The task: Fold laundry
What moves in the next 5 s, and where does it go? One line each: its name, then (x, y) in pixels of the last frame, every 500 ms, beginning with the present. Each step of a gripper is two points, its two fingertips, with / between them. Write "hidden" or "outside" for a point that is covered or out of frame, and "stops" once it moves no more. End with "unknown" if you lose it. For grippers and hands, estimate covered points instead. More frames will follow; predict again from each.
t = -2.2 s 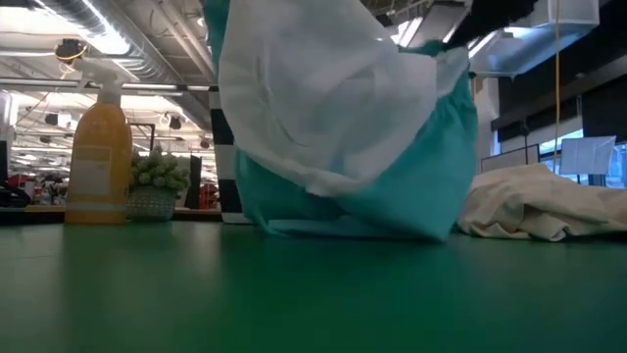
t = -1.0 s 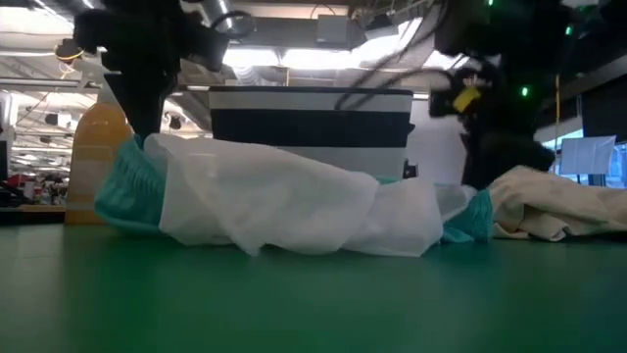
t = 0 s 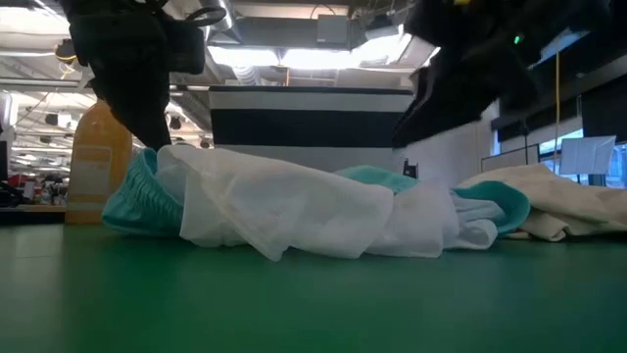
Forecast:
teal shorts with white lining: (306, 206) (306, 206) (306, 199) (308, 199) (317, 159) (315, 110) (309, 93) (295, 132) (287, 166) (285, 181) (284, 183)
robot's left gripper: (173, 158)/(173, 158) (174, 157)/(174, 157) (176, 156)/(176, 156) (176, 156)/(176, 156) (214, 67)/(214, 67) outside outside outside (171, 79)/(171, 79) (191, 101)/(191, 101) (193, 101)/(193, 101)
robot's right gripper: (389, 149)/(386, 147) (370, 197)/(365, 180) (371, 198)/(370, 188) (366, 176)/(366, 175) (360, 73)/(360, 73) outside outside (397, 4)/(397, 4) (402, 131)/(402, 131) (403, 132)/(404, 131) (365, 74)/(363, 77)

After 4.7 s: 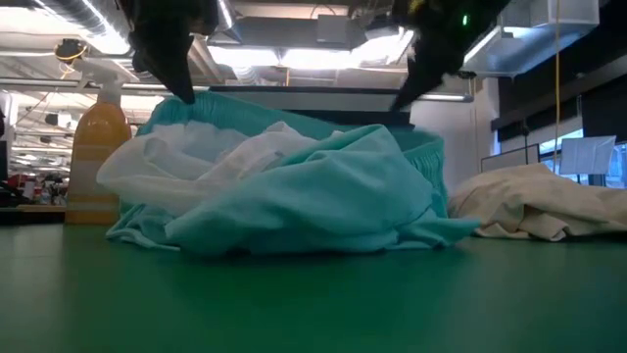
robot's left gripper: (192, 102)/(192, 102) (193, 101)/(193, 101) (193, 101)/(193, 101) (192, 100)/(192, 100) (194, 100)/(194, 100) (196, 99)/(197, 98) (198, 98)/(200, 96) (201, 91)/(202, 89) (199, 92)/(200, 89) (203, 59)/(203, 56) (191, 62)/(188, 59)
robot's right gripper: (387, 106)/(388, 105) (342, 90)/(337, 93) (314, 156)/(314, 154) (329, 174)/(332, 172) (281, 108)/(281, 111) (278, 159)/(277, 157) (276, 153)/(285, 150) (316, 188)/(322, 180) (357, 195)/(360, 184) (387, 206)/(388, 193) (380, 205)/(382, 193)

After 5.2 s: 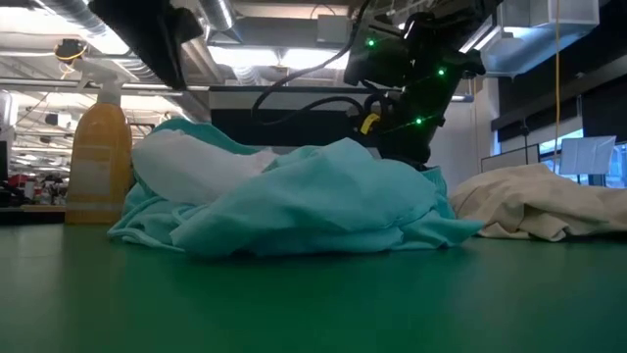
teal shorts with white lining: (288, 194) (288, 194) (289, 197) (291, 197) (292, 195) (292, 195) (292, 195) (293, 195) (294, 195) (282, 177) (278, 168)
robot's left gripper: (182, 88)/(176, 85) (207, 143)/(186, 150) (245, 150)/(234, 163) (254, 160)/(254, 160) (261, 145)/(260, 145) (244, 92)/(242, 95) (181, 137)/(172, 139) (169, 186)/(159, 190) (174, 195)/(173, 196) (200, 109)/(200, 109) (211, 72)/(211, 72)
robot's right gripper: (378, 205)/(379, 193) (370, 207)/(371, 197) (345, 184)/(347, 176) (342, 164)/(341, 161) (346, 163)/(343, 160) (345, 152)/(343, 150) (349, 146)/(348, 143) (378, 132)/(376, 128) (412, 86)/(403, 84) (438, 92)/(426, 88) (441, 168)/(424, 159)

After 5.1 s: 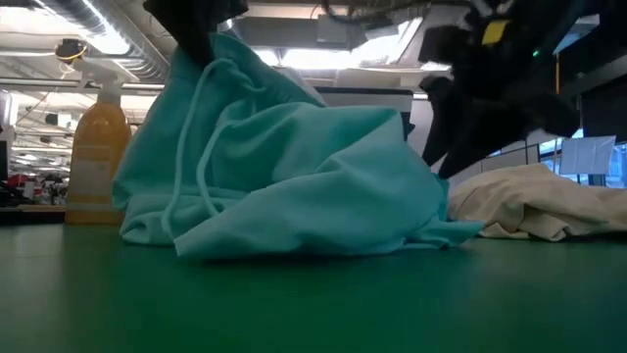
teal shorts with white lining: (277, 167) (277, 167) (277, 166) (277, 164) (279, 165) (295, 176) (298, 184) (298, 185) (299, 185) (303, 183) (308, 165)
robot's left gripper: (212, 72)/(212, 72) (208, 74)/(208, 74) (201, 77)/(201, 77) (180, 73)/(180, 73) (154, 64)/(145, 59) (195, 97)/(188, 93) (184, 147)/(180, 141) (181, 140)/(178, 134) (156, 170)/(153, 164) (171, 173)/(170, 170) (190, 133)/(190, 133)
robot's right gripper: (437, 175)/(422, 165) (424, 184)/(414, 175) (424, 184)/(416, 177) (425, 156)/(425, 156) (474, 126)/(473, 126) (498, 146)/(498, 146) (497, 145)/(497, 145) (497, 145)/(497, 145) (497, 145)/(496, 145) (495, 145)/(495, 145) (495, 121)/(494, 121)

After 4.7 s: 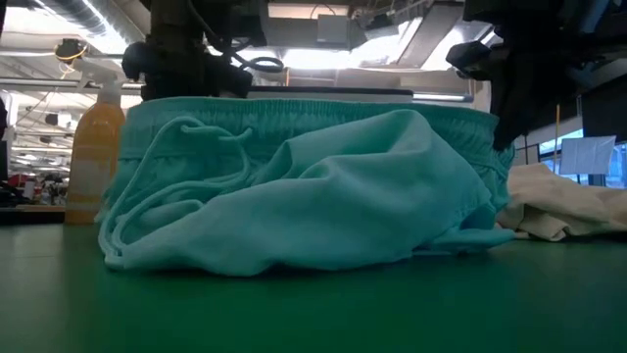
teal shorts with white lining: (306, 181) (309, 154) (313, 126) (317, 108) (321, 102) (325, 96) (321, 130) (328, 172) (328, 204) (328, 208) (296, 210)
robot's left gripper: (177, 173)/(177, 172) (214, 83)/(214, 83) outside outside outside outside outside (65, 123)/(65, 123) outside outside outside
robot's right gripper: (493, 145)/(493, 145) (476, 81)/(476, 81) (464, 8)/(464, 8) (446, 15)/(446, 15) (436, 2)/(436, 2) outside outside (576, 103)/(563, 108) (620, 93)/(584, 107) (487, 152)/(476, 154) (483, 244)/(478, 239)

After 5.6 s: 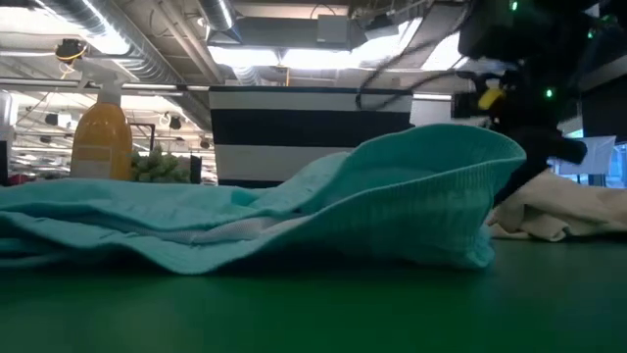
teal shorts with white lining: (257, 212) (258, 212) (263, 212) (265, 210) (266, 207) (266, 204) (281, 185) (297, 176) (307, 191) (315, 216) (323, 240)
robot's left gripper: outside outside outside outside outside outside (109, 66)/(109, 66) outside outside outside outside
robot's right gripper: (485, 202)/(482, 198) (432, 115)/(426, 121) (421, 101)/(410, 106) (417, 177)/(409, 172) (469, 115)/(456, 114) (456, 186)/(430, 164) (450, 161)/(447, 160) (519, 66)/(517, 67) outside outside outside

